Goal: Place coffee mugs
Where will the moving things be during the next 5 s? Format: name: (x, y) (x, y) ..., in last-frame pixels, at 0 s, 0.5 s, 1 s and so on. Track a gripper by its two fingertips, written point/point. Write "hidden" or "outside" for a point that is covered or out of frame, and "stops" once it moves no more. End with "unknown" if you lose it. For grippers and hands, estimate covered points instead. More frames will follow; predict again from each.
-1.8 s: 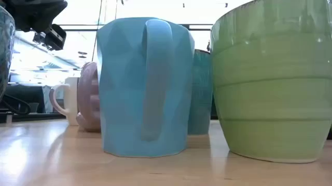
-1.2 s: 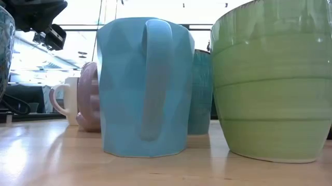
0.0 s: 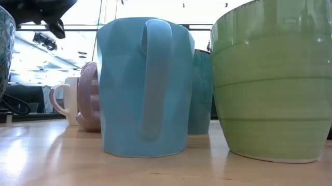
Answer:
robot's left gripper: outside outside (78, 12)/(77, 10) (79, 14)/(79, 11) outside outside outside outside outside outside outside
robot's right gripper: outside outside outside outside/(277, 4) outside outside outside outside outside outside outside

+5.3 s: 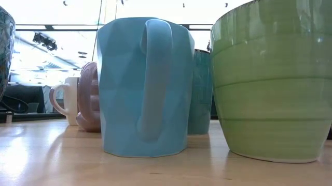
dark teal glazed mug: (184, 92) (184, 92) (184, 92) (184, 92) (184, 92) (184, 92) (178, 73) (173, 55) (164, 31) (164, 12) (184, 28)
robot's right gripper: outside outside outside/(167, 4) outside/(191, 3) (200, 27)/(186, 39) (190, 60)/(182, 64) (183, 72)/(181, 73) (184, 50)/(182, 51) (171, 17)/(169, 19) (169, 0)/(168, 2) (191, 23)/(191, 24)

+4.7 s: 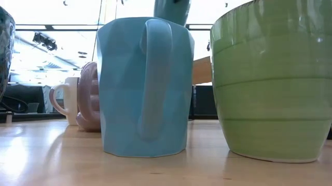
dark teal glazed mug: (171, 10) (193, 40) (194, 46) (193, 51) (194, 55) stops
robot's left gripper: outside outside outside outside outside outside outside (139, 6)/outside (131, 23)/(135, 14) (117, 49)/(122, 43) (101, 41)/(104, 31)
robot's right gripper: (175, 4)/(174, 5) (191, 30)/(191, 31) (194, 41)/(194, 42) (190, 44)/(191, 45) (190, 49)/(191, 50) (190, 49)/(191, 51) (190, 44)/(191, 47) (190, 38)/(191, 42) (193, 18)/(194, 23) outside outside

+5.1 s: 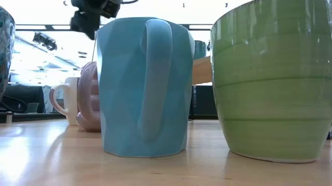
white and mauve mug: (77, 101) (77, 101) (77, 101) (77, 101) (73, 100) (69, 99) (96, 48) (135, 28) hidden hidden hidden
robot's left gripper: (93, 40)/(97, 30) (75, 55)/(75, 50) (82, 71)/(75, 68) (87, 80)/(79, 78) (81, 97)/(74, 97) (73, 91)/(72, 91) (94, 40)/(93, 39) (143, 20)/(143, 19) (164, 28)/(164, 27) (168, 44)/(168, 43) (166, 46)/(165, 45)

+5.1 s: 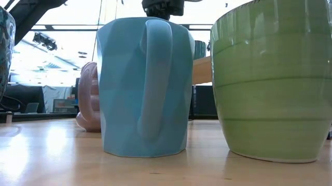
robot's left gripper: (165, 46)/(165, 45) (166, 46)/(165, 45) (166, 47)/(165, 45) (170, 46)/(169, 44) (172, 45)/(172, 42) (166, 27)/(167, 22) (153, 32)/(153, 29) (146, 36)/(146, 33) (123, 57)/(123, 55) (109, 81)/(106, 81) (112, 92)/(107, 93)

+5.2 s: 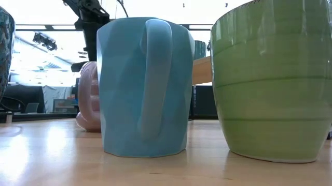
navy and white patterned mug: hidden hidden hidden hidden hidden (204, 3) (207, 11) (211, 19) (214, 27) (219, 26) (225, 25)
robot's left gripper: (110, 96)/(105, 97) (108, 97)/(107, 97) (111, 74)/(111, 74) (138, 20)/(138, 20) outside outside (207, 13)/(207, 12) (207, 19)/(207, 19) (208, 19)/(207, 19) (208, 19)/(207, 19) (212, 16)/(211, 14)
robot's right gripper: outside outside outside outside outside outside outside/(229, 5) (221, 22)/(223, 29) (214, 30)/(216, 35) (214, 32)/(215, 33) (218, 33)/(218, 33)

